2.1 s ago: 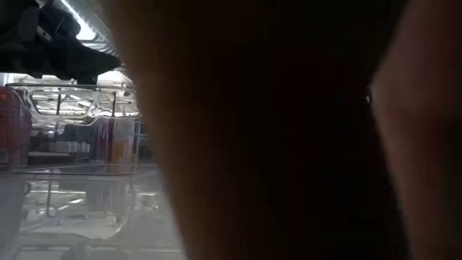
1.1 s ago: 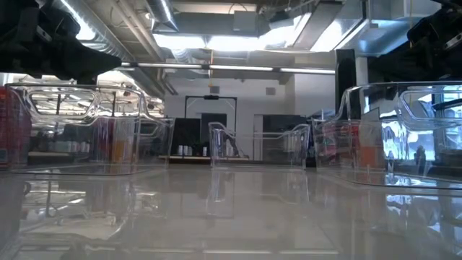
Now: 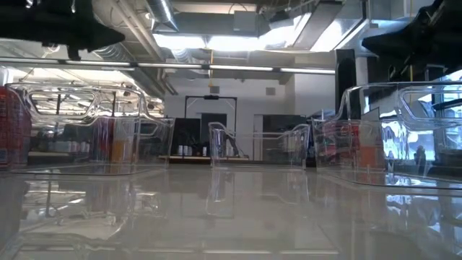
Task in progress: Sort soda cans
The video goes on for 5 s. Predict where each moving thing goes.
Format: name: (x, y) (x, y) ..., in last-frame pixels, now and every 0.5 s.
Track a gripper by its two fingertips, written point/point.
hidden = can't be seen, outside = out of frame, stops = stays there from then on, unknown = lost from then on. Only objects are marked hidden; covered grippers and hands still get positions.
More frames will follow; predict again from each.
robot's left gripper: (126, 36)/(126, 36) (147, 42)/(147, 42) (155, 51)/(156, 50) (149, 73)/(159, 70) (134, 102)/(147, 101) (129, 113)/(141, 113) (124, 122)/(134, 123) (124, 122)/(129, 123) (127, 123)/(135, 124) (126, 123)/(134, 123) (122, 122)/(130, 125)
robot's right gripper: (361, 45)/(361, 45) (359, 62)/(359, 62) (367, 79)/(367, 79) stops

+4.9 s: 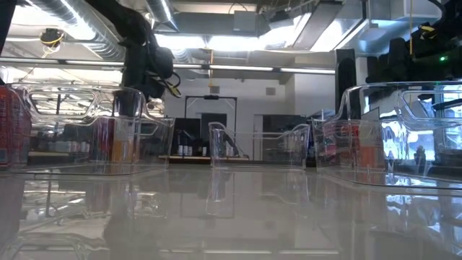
white and yellow soda can: (123, 141) (123, 141) (123, 141) (131, 126) (138, 69) (120, 71) (110, 110) (108, 132) stops
robot's left gripper: (123, 123)/(131, 125) (118, 125)/(127, 128) (117, 130)/(125, 132) (125, 111)/(131, 111) (125, 61)/(131, 57) (104, 51)/(108, 40) (98, 109)/(105, 106) (97, 124)/(104, 121) (116, 81)/(123, 72) (137, 70)/(146, 60) (143, 69)/(152, 61)
robot's right gripper: (367, 82)/(367, 82) (367, 82)/(367, 82) (367, 82)/(367, 82) (367, 82)/(367, 82) (367, 82)/(367, 82) (366, 82)/(366, 82) (366, 82)/(366, 82) (363, 80)/(363, 80) (364, 59)/(370, 65) (363, 39)/(382, 42) (356, 73)/(374, 72)

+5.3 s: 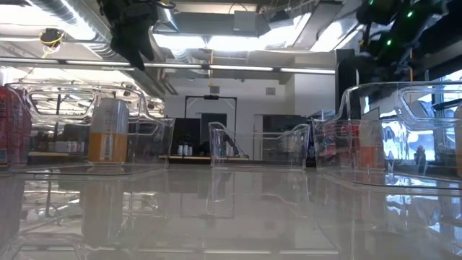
white and coral soda can: (371, 145) (371, 145) (371, 145) (371, 145) (371, 145) (370, 138) (351, 105) (317, 74) (277, 64) (235, 64) (195, 65)
robot's left gripper: (144, 69)/(152, 61) (144, 69)/(152, 61) (144, 69)/(152, 61) (144, 69)/(152, 61) (143, 69)/(151, 61) (144, 69)/(150, 61) (143, 69)/(151, 61) (145, 69)/(153, 60) (153, 64)/(160, 50) (147, 62)/(154, 47) (133, 49)/(141, 32)
robot's right gripper: (360, 99)/(378, 98) (361, 111)/(379, 108) (354, 116)/(377, 114) (355, 132)/(379, 126) (358, 143)/(381, 137) (360, 133)/(378, 130) (347, 98)/(363, 101) (312, 59)/(322, 70) (266, 59)/(271, 72) (231, 52)/(237, 67) (193, 51)/(202, 65)

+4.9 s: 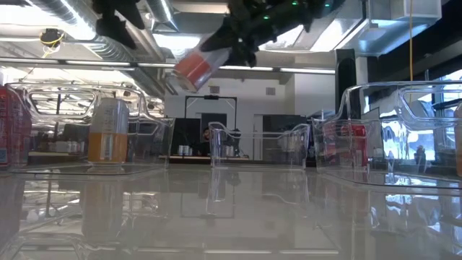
white and coral soda can: (202, 64) (175, 79) (160, 104) (155, 120) (154, 123) (155, 124) (157, 128) (154, 130) (150, 132) (146, 133) (146, 133)
clear plastic bin: (91, 130) (91, 130) (92, 130) (95, 130) (97, 130) (98, 130) (104, 130) stops
robot's left gripper: (135, 48)/(142, 30) (129, 59)/(138, 43) (126, 72)/(136, 57) (128, 71)/(138, 56) stops
robot's right gripper: (200, 50)/(209, 64) (171, 73)/(181, 85) (157, 95)/(168, 104) (154, 111)/(167, 119) (152, 112)/(166, 119) (152, 111)/(166, 119) (154, 113)/(169, 119) (154, 114)/(169, 120) (153, 115)/(170, 121) (191, 81)/(201, 91) (286, 40)/(294, 63)

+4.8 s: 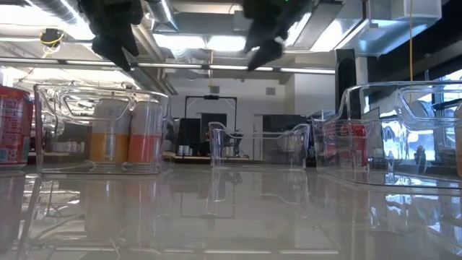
white and yellow soda can: (461, 141) (461, 141) (461, 141) (461, 141) (461, 141) (461, 141) (448, 120) (386, 64) (266, 35) (203, 35) (181, 52)
clear plastic bin: (398, 136) (398, 136) (398, 136) (398, 136) (398, 136) (398, 136) (398, 136) (382, 136) stops
robot's left gripper: (129, 70)/(136, 57) (129, 70)/(136, 57) (130, 70)/(135, 57) (130, 70)/(135, 57) (133, 68)/(140, 55) (133, 69)/(139, 55) (134, 68)/(139, 55) (134, 68)/(139, 55) (134, 63)/(137, 44) (131, 40)/(127, 12) (127, 41)/(126, 39)
robot's right gripper: (245, 54)/(251, 71) (366, 19)/(378, 44) (418, 45)/(433, 59) outside outside outside (460, 91)/outside (391, 39)/(400, 49) (268, 5)/(276, 25) (202, 32)/(214, 48) (180, 20)/(193, 39)

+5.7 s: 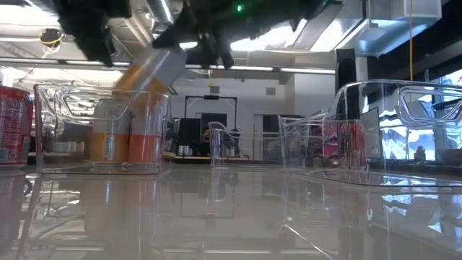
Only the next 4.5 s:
white and yellow soda can: (150, 77) (150, 99) (150, 120) (149, 129) stops
robot's left gripper: (108, 68)/(108, 68) (99, 62)/(99, 61) (100, 62)/(100, 62) (100, 62)/(100, 62) (100, 62)/(100, 62) (100, 62)/(100, 62) (101, 62)/(100, 61) (105, 60)/(105, 59) stops
robot's right gripper: (157, 48)/(172, 63) (151, 80)/(167, 88) (152, 100)/(167, 106) (146, 86)/(168, 98) (224, 14)/(233, 41) outside/(379, 22) outside outside outside outside

